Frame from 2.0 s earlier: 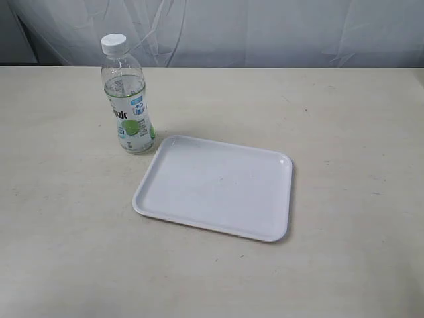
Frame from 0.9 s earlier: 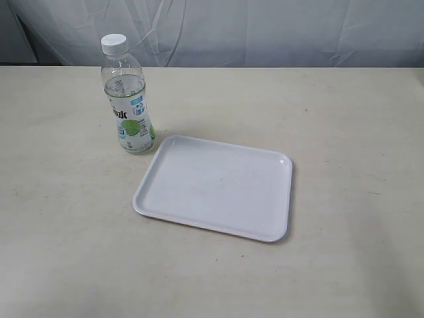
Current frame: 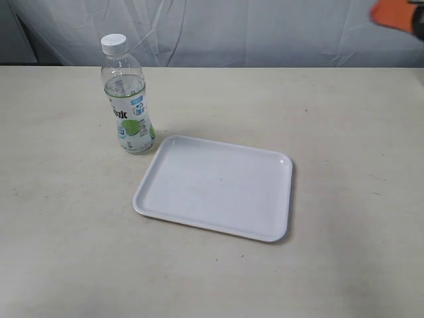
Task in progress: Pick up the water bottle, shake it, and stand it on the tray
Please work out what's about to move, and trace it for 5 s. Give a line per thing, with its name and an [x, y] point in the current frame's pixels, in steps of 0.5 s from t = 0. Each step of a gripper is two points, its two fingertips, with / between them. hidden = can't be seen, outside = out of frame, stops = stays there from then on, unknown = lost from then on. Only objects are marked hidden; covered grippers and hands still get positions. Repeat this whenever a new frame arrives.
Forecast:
robot's right gripper: [374, 11]/[374, 11] [233, 49]/[233, 49] [124, 63]/[174, 29] [106, 67]/[154, 34] [94, 58]/[141, 28] [92, 56]/[140, 27] [95, 62]/[142, 35] [91, 68]/[136, 43] [96, 84]/[139, 59] [100, 93]/[141, 67] [95, 96]/[136, 68]

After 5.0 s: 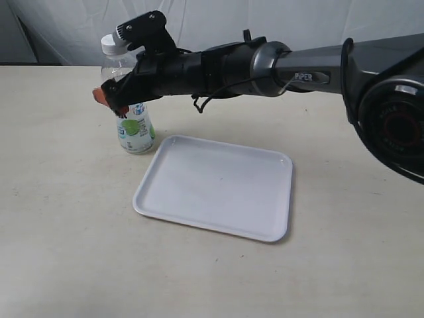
clear water bottle with white cap: [129, 99] [118, 85] [153, 53] [187, 38] [202, 42] [216, 55] [232, 105] [280, 56] [283, 57] [267, 67] [242, 63]
robot's right gripper: [95, 96]/[136, 68] [97, 98]/[129, 77] outside [209, 94]/[260, 61] [197, 134]/[245, 103] [197, 104]/[251, 77] [201, 58]/[265, 25] [164, 88]/[226, 58] [225, 60]/[287, 42] [142, 135]/[193, 102] [177, 86]/[233, 62]

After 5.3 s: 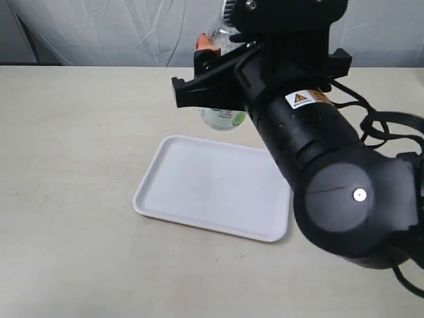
clear water bottle with white cap: [228, 61] [219, 104] [211, 148] [214, 146] [218, 143] [222, 140] [222, 138] stops
robot's right gripper: [199, 43]/[262, 30] [178, 106]/[229, 91] [183, 135]/[230, 122] [181, 135]/[228, 121] [193, 131]/[238, 118] [193, 128]/[241, 113] [199, 88]/[262, 68] [269, 25]/[282, 23] outside outside outside

